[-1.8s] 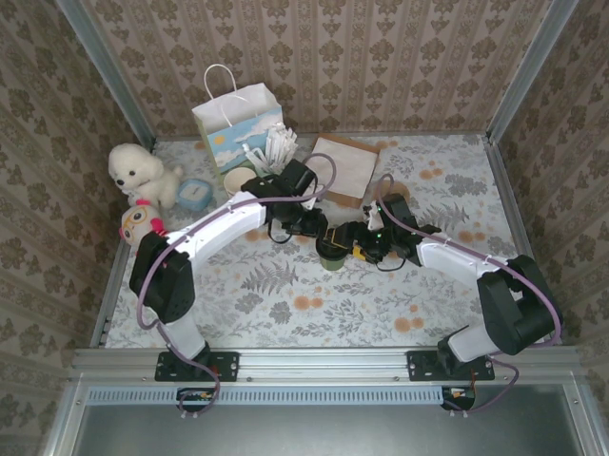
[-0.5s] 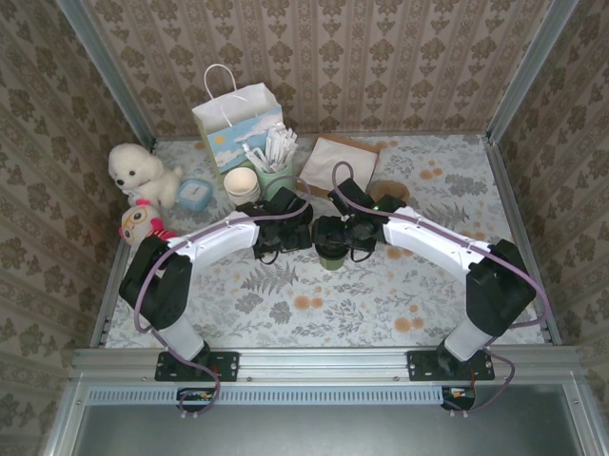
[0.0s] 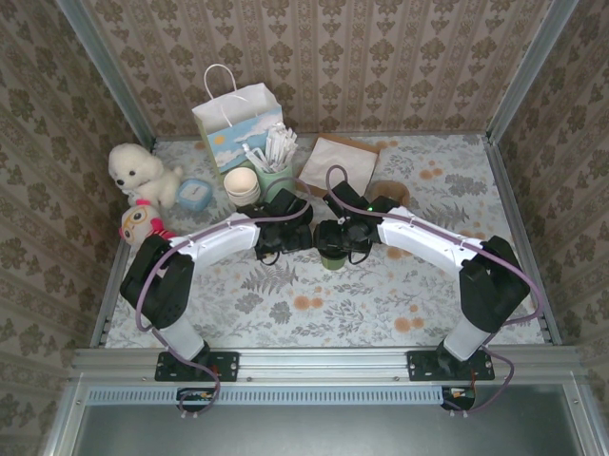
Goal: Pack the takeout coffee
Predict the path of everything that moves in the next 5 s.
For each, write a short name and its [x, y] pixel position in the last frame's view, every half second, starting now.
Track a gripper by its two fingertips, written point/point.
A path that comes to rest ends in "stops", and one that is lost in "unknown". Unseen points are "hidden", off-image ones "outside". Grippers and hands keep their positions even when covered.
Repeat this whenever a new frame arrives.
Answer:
green coffee cup with black lid: [332, 253] [353, 229] [370, 201] [379, 182] [383, 175] stops
sky-print paper bag: [240, 131] [240, 131] [240, 131] [240, 131] [240, 131] [240, 131] [240, 131] [241, 131] [242, 131] [219, 153] [197, 175]
brown pulp cup carrier: [391, 205] [392, 212] [401, 210] stops
robot's left gripper: [272, 251]/[304, 244] [264, 247]/[296, 239] [262, 240]/[294, 231] [254, 234]/[284, 224] [238, 228]/[267, 215] [224, 229]/[252, 213] [176, 164]/[204, 142] [179, 134]/[202, 116] [199, 124]/[204, 121] [186, 96]/[186, 96] [136, 91]/[136, 90]
robot's right gripper: [321, 243]/[348, 246] [341, 220]/[366, 224] [361, 191]/[385, 198] [372, 168]/[395, 177] [374, 161]/[398, 172] [373, 155]/[401, 168] [393, 150]/[425, 164] [400, 186]/[432, 200] [401, 188]/[434, 201] [407, 193]/[439, 207] [404, 197]/[437, 210]

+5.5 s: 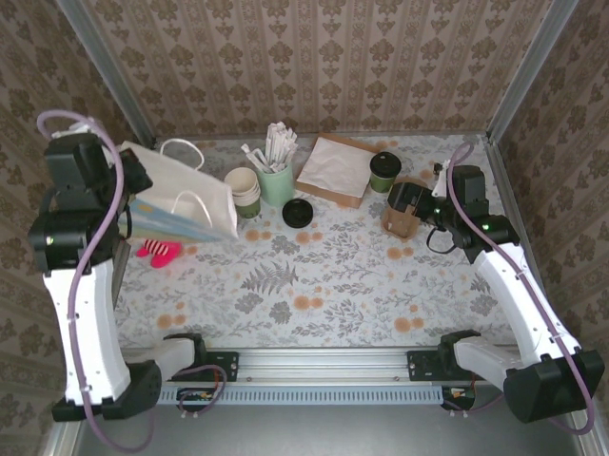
sky-print paper bag: [174, 198] [221, 218] [267, 239] [298, 249] [307, 240] [315, 232] [308, 232] [297, 235] [285, 237] [301, 237] [308, 236]
robot's left gripper: [126, 160]/[126, 160] [207, 204]/[207, 204] [245, 202]/[245, 202] [275, 200]/[275, 200] [289, 186]/[292, 185] [255, 175]/[285, 174] [264, 196]/[297, 200] [241, 176]/[274, 180] [261, 175]/[289, 182] [288, 176]/[314, 181] [320, 160]/[342, 167]
robot's right gripper: [393, 194]/[424, 205] [366, 199]/[394, 200] [322, 218]/[345, 202] [317, 227]/[336, 211] [338, 215]/[347, 209] [331, 218]/[341, 214] [342, 209]/[374, 196] [408, 191]/[438, 211] [385, 196]/[413, 212] [392, 209]/[411, 193] [397, 226]/[407, 209]

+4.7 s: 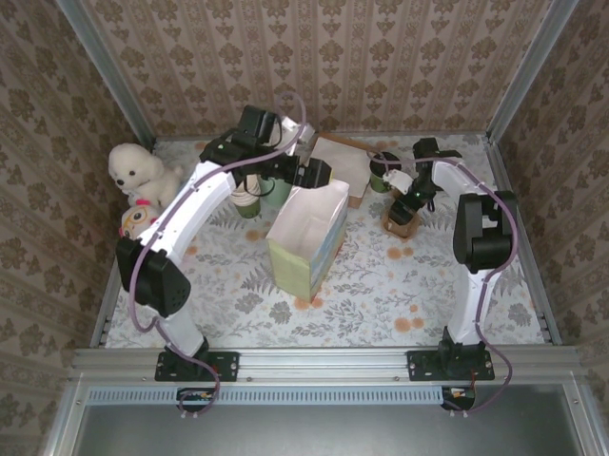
brown pulp cup carrier: [404, 207] [404, 209] [407, 223] [395, 240] [392, 243] [393, 230] [377, 202] [333, 180] [289, 158] [291, 176] [303, 204]
robot's left gripper: [306, 171]/[330, 178] [309, 164]/[331, 171] [285, 166]/[310, 175] [268, 169]/[295, 177] [251, 177]/[279, 181] [251, 181]/[277, 181] [246, 179]/[275, 185] [267, 178]/[292, 185] [284, 176]/[289, 176] [281, 176]/[281, 176] [279, 176]/[279, 176]
robot's right gripper: [395, 219]/[409, 201] [397, 225]/[406, 210] [401, 235]/[410, 223] [387, 252]/[400, 237] [385, 253]/[397, 241] [392, 233]/[399, 228] [399, 172]/[406, 171] [335, 135]/[339, 135] [291, 148]/[294, 147] [290, 172]/[293, 171] [307, 204]/[310, 203]

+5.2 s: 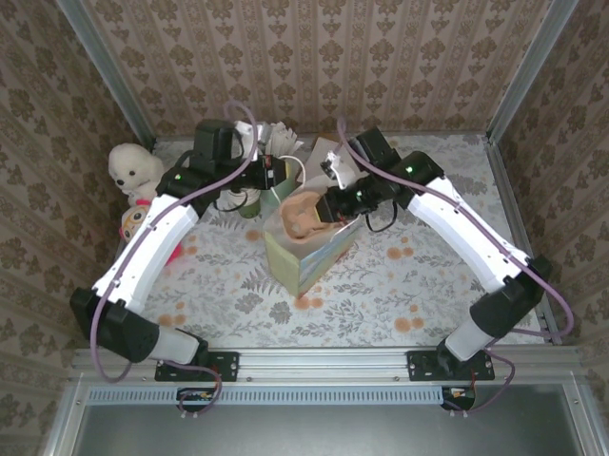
sky-print paper bag: [311, 236] [322, 241] [319, 241] [316, 241] [314, 242] [316, 247] [317, 248] [317, 248] [316, 248] [312, 249] [307, 250]
brown pulp cup carrier: [308, 216] [315, 222] [309, 229] [311, 235] [312, 241] [309, 245] [309, 248] hidden hidden hidden hidden
robot's left gripper: [288, 170]/[289, 170] [315, 171]/[315, 171] [306, 165]/[306, 165] [305, 158]/[305, 158] [297, 159]/[300, 159] [256, 172]/[281, 180] [275, 217]/[290, 252] [319, 244]/[325, 272] [308, 228]/[318, 255] [325, 246]/[326, 248] [327, 258]/[327, 263]
robot's right gripper: [317, 217]/[321, 216] [329, 223]/[334, 222] [322, 227]/[327, 225] [318, 241]/[322, 240] [321, 250]/[325, 248] [317, 250]/[321, 249] [318, 255]/[323, 253] [318, 254]/[323, 252] [315, 252]/[320, 250] [313, 250]/[318, 249] [308, 260]/[313, 259]

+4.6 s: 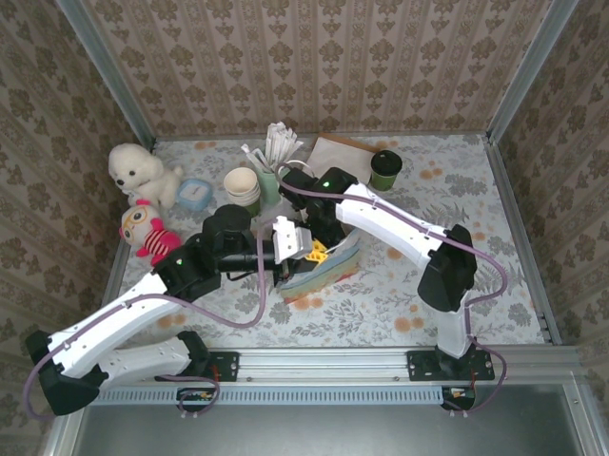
sky-print paper bag: [311, 249] [305, 250] [304, 249] [303, 247] [301, 246] [299, 245] [305, 249] [314, 250] [320, 249] [327, 255] [331, 256]
brown pulp cup carrier: hidden hidden hidden [299, 257] [299, 258] [299, 259] hidden hidden [314, 263] hidden hidden
robot's left gripper: [327, 254]/[327, 255] [324, 253]/[324, 262] [277, 207]/[294, 241] [233, 170]/[264, 174] [255, 164]/[277, 167] [258, 166]/[279, 177] [283, 170]/[295, 194] [303, 179]/[305, 183] [312, 170]/[312, 170] [317, 174]/[317, 174] [321, 176]/[321, 177]
robot's right gripper: [311, 251]/[316, 250] [307, 260]/[312, 259] [304, 263]/[308, 261] [305, 260]/[310, 258] [305, 261]/[309, 259] [306, 268]/[312, 265] [311, 273]/[316, 270] [322, 277]/[330, 274] [312, 274]/[334, 266] [304, 268]/[321, 249] [321, 269]/[325, 243]

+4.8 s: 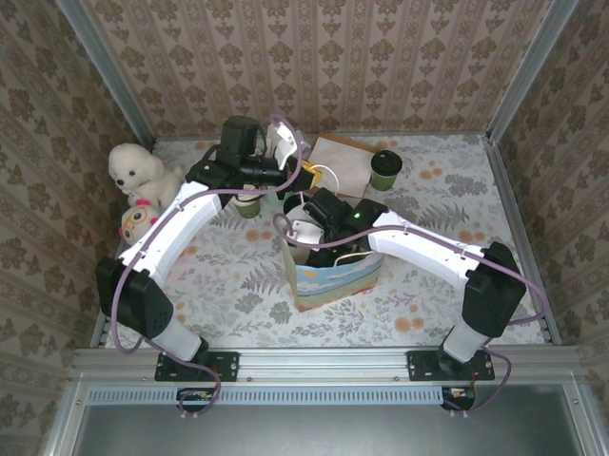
sky-print paper bag: [331, 258] [331, 253] [332, 248] [332, 242] [323, 242] [314, 242] [318, 244] [321, 247] [324, 248] [324, 248] [329, 255]
robot's right gripper: [309, 272]/[317, 247] [322, 264]/[324, 238] [332, 263]/[332, 263] [333, 263]/[333, 263] [334, 280]/[334, 279] [318, 284]/[318, 284] [322, 279]/[322, 279] [325, 288]/[325, 288] [322, 282]/[322, 281] [321, 279]/[320, 273] [315, 271]/[317, 233]

